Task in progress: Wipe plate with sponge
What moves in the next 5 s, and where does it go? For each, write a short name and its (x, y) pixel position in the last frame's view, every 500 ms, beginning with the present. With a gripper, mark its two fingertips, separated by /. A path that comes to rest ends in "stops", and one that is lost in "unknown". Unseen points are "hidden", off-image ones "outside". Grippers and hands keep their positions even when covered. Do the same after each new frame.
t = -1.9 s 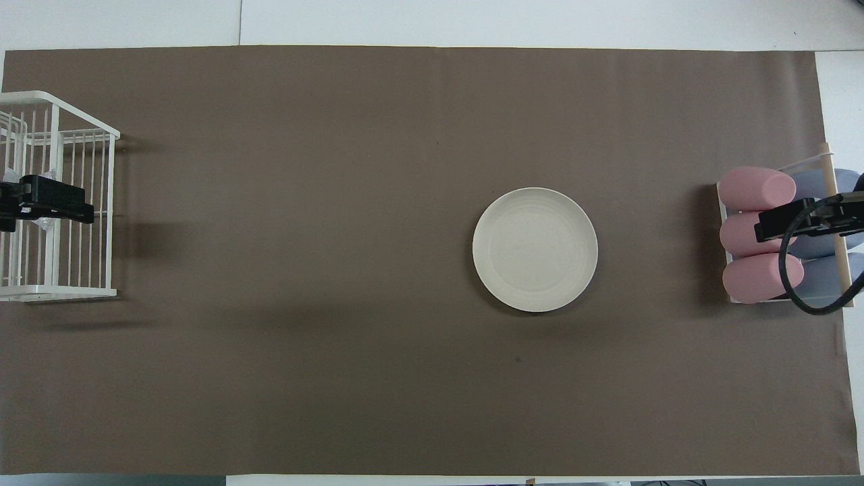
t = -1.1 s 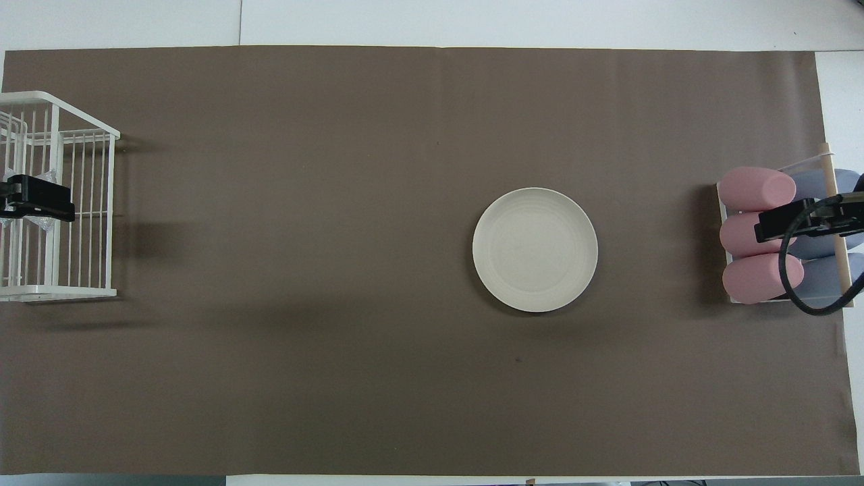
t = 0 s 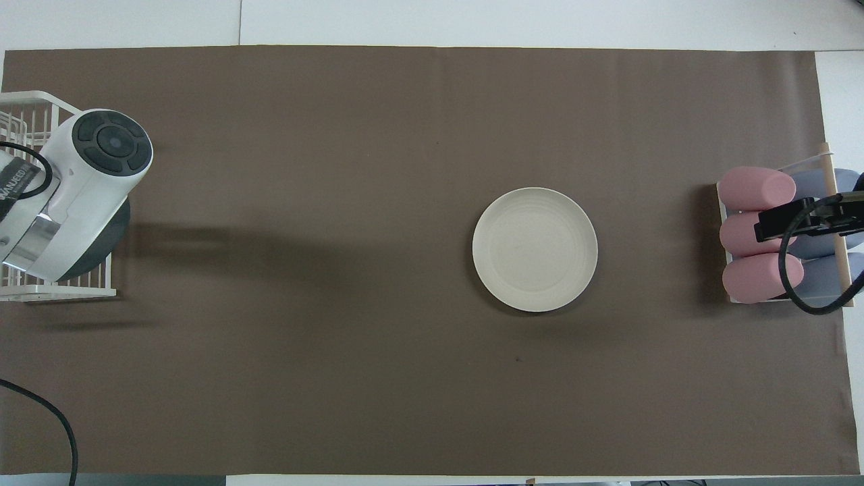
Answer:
silver mesh sponge: hidden hidden hidden hidden (53, 192) (130, 198) (179, 214) (241, 234) (288, 269) (306, 296) (304, 303)
robot's left gripper: (84, 197)/(11, 201) (73, 192)/(1, 196) (41, 194)/(29, 194) (27, 186)/(22, 187) (44, 178)/(40, 179) (122, 177)/(119, 179) (173, 199)/(171, 202) (230, 219)/(229, 222) (285, 250)/(285, 253) (303, 284)/(303, 286) (304, 288)/(305, 289)
robot's right gripper: (840, 225)/(762, 231) (842, 230)/(764, 236) (842, 245)/(762, 235) (796, 266)/(722, 235) (745, 281)/(681, 230) (617, 312)/(574, 247) (554, 317)/(523, 246) (425, 331)/(413, 257) (342, 303)/(340, 231) (343, 316)/(341, 247) (341, 338)/(336, 272)

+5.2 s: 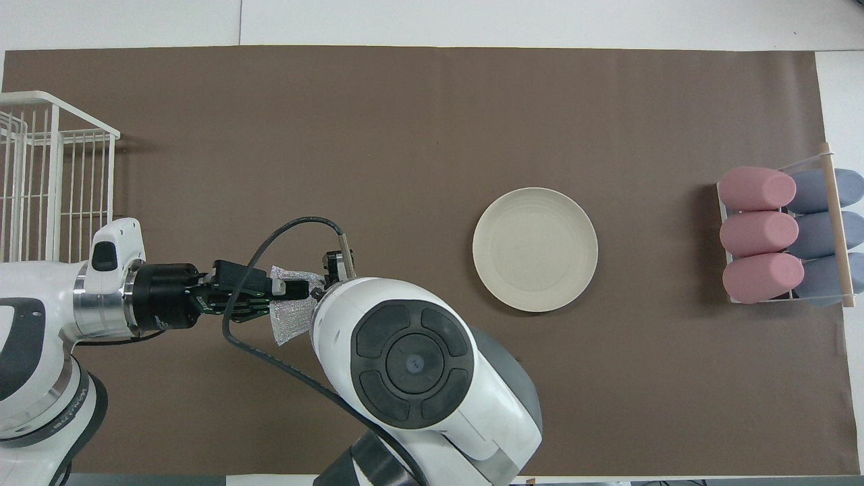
silver mesh sponge: (301, 304) (302, 308) (316, 304) (386, 294) (479, 282) (514, 273) (536, 261) (524, 264) (524, 266) (542, 259) (496, 273)
robot's left gripper: (304, 288)/(304, 290) (306, 293)/(307, 295) (300, 284)/(304, 302) (289, 277)/(296, 305) (289, 277)/(284, 301) (268, 276)/(249, 291) (254, 256)/(236, 273) (251, 258)/(228, 275) (250, 259)/(225, 279) (249, 262)/(219, 280) (245, 260)/(215, 279)
robot's right gripper: (340, 333)/(334, 282) (334, 306)/(333, 298) (342, 306)/(340, 298) (457, 248)/(454, 241) (502, 267)/(500, 262) (518, 264)/(515, 259) (567, 241)/(563, 237) (512, 263)/(509, 258) (541, 249)/(537, 245) (561, 242)/(558, 238) (512, 262)/(509, 257)

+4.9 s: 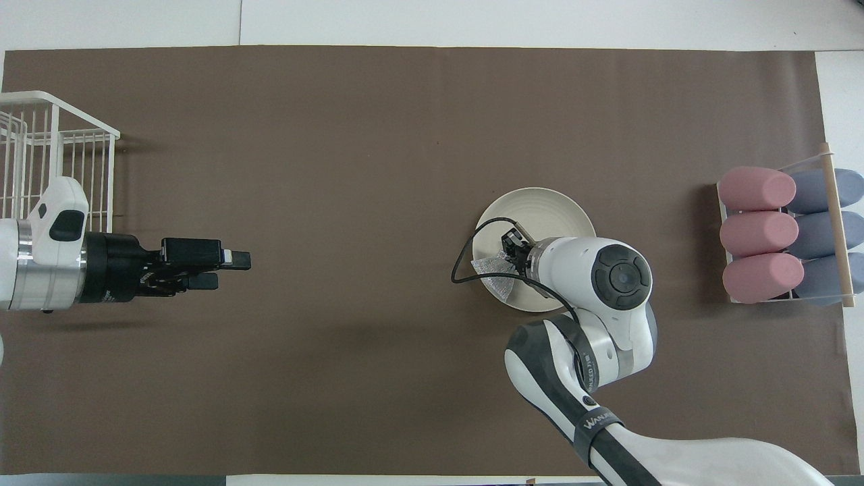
silver mesh sponge: (498, 274) (490, 269) hidden hidden hidden hidden hidden (329, 267) (318, 253) (266, 242) (179, 244)
robot's left gripper: (245, 260)/(216, 279) (242, 262)/(210, 281) (241, 261)/(210, 282) (261, 244)/(248, 274) (312, 270)/(303, 286) (333, 284)/(323, 294) (335, 279)/(334, 280) (332, 276)/(332, 277) (315, 255)/(314, 257) (263, 242)/(261, 244) (177, 241)/(173, 243)
robot's right gripper: (513, 261)/(510, 257) (503, 257)/(500, 252) (447, 258)/(445, 251) (388, 275)/(386, 268) (371, 280)/(369, 272) (365, 275)/(364, 267) (365, 274)/(363, 267) (371, 282)/(364, 252) (481, 241)/(439, 187) (639, 225)/(570, 198) (697, 225)/(626, 225)

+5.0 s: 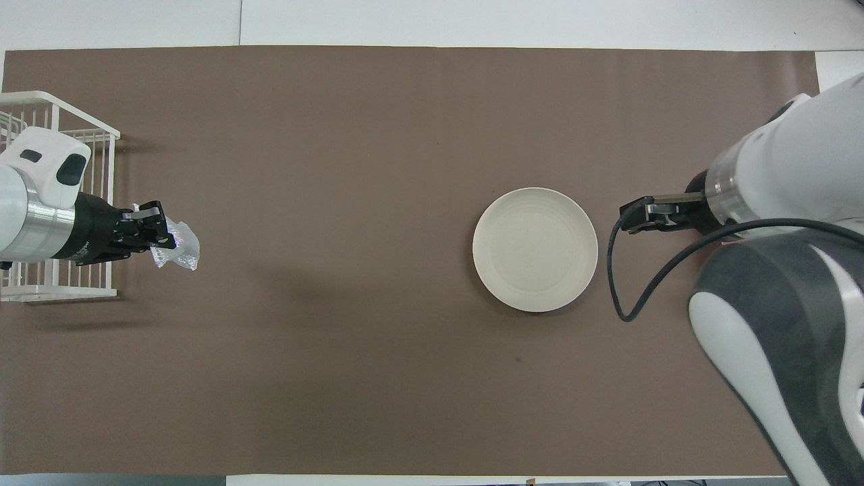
silver mesh sponge: (174, 244) (67, 242) hidden hidden hidden hidden hidden hidden (26, 175) stops
robot's left gripper: (170, 241)/(167, 243) (59, 231)/(54, 232) (3, 188)/outside (21, 183)/(16, 182) (30, 182)/(25, 181) (42, 183)/(10, 178) (64, 186)/outside (87, 178)/(11, 176) (53, 178)/outside (54, 247)/outside (92, 239)/(20, 258)
robot's right gripper: (704, 223)/(633, 224) (739, 224)/(668, 231) (759, 219)/(687, 227) (794, 209)/(723, 219) (803, 211)/(732, 221) stops

